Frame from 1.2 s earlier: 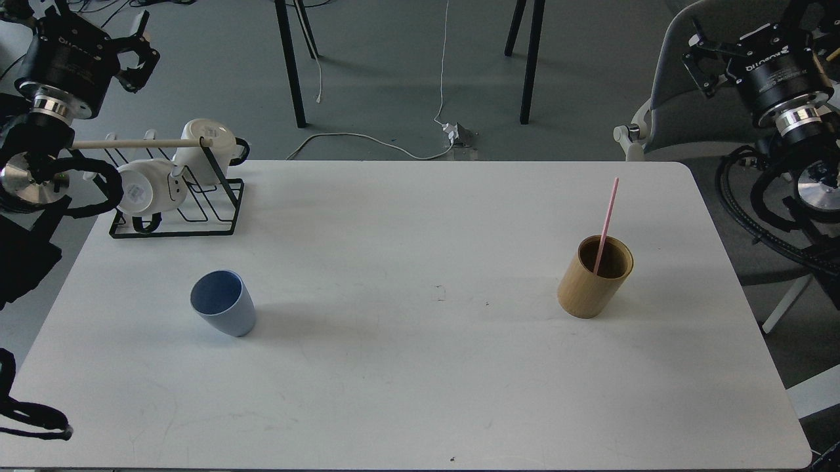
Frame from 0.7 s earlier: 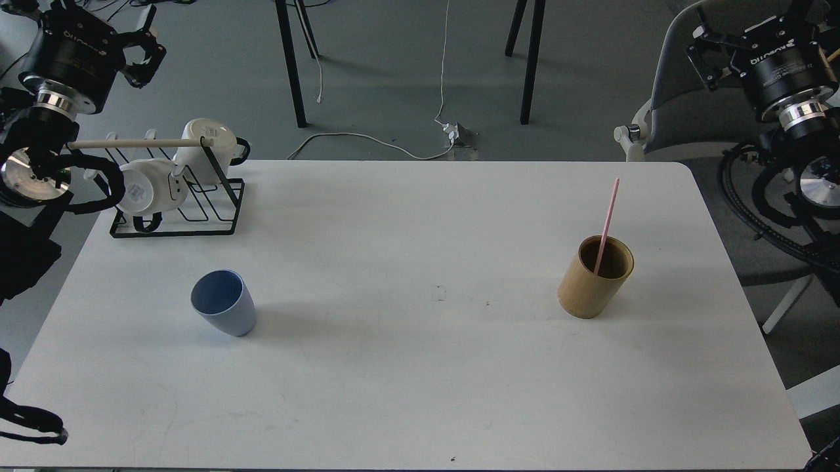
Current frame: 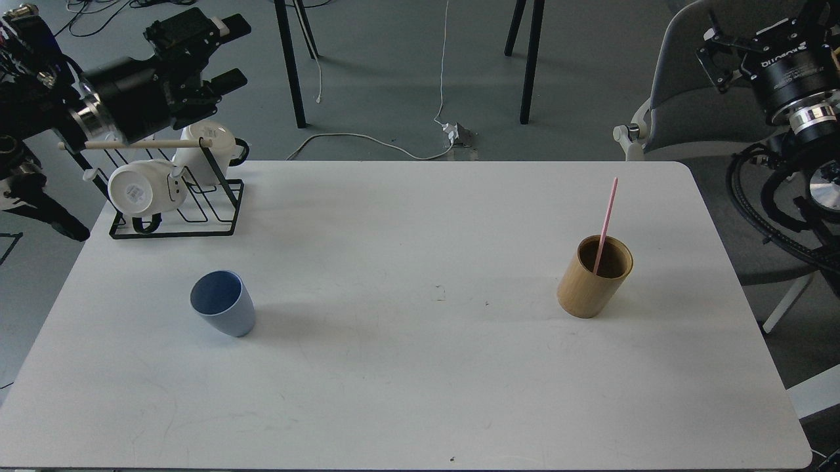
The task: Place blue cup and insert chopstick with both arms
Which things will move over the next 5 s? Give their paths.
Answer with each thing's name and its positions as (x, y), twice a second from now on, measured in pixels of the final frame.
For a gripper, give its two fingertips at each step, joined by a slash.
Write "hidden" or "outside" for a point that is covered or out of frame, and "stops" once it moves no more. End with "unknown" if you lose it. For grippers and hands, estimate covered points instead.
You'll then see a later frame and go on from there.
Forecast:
blue cup: (223, 303) (223, 303) (223, 303) (224, 298) (266, 252) (427, 268) (463, 298) stops
robot's left gripper: (243, 41)/(231, 83) (252, 193)/(213, 187) (227, 278)/(196, 262) (199, 272)/(194, 270) (244, 221)/(243, 221) (443, 244)/(441, 241) (446, 270)/(443, 267) (450, 278)/(435, 258) (478, 179)/(438, 168) outside/(336, 36) (195, 11)/(250, 58)
robot's right gripper: outside/(716, 5) outside/(735, 8) outside/(745, 9) outside/(746, 9) outside/(752, 8) outside outside outside outside (729, 40)/(733, 92) (608, 181)/(645, 180)

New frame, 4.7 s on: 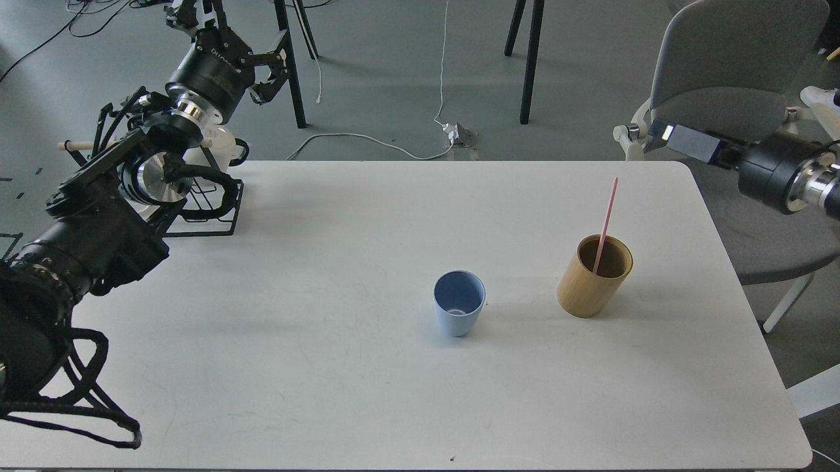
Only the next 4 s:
pink chopstick: (602, 241) (602, 241) (600, 241) (616, 164) (489, 178) (454, 231) (450, 258) stops
robot's left gripper: outside/(286, 34) (197, 29)/(252, 73) (194, 28)/(248, 73) (183, 21)/(238, 66) (174, 8)/(231, 55) (173, 5)/(230, 53) (170, 4)/(228, 52) (163, 3)/(222, 50) (151, 0)/(212, 47)
robot's right gripper: (662, 117)/(702, 129) (596, 205)/(617, 205) (593, 223)/(595, 223) (615, 151)/(616, 151) (486, 130)/(487, 130) (450, 217)/(451, 216) (439, 232)/(453, 224) (465, 104)/(506, 106) outside

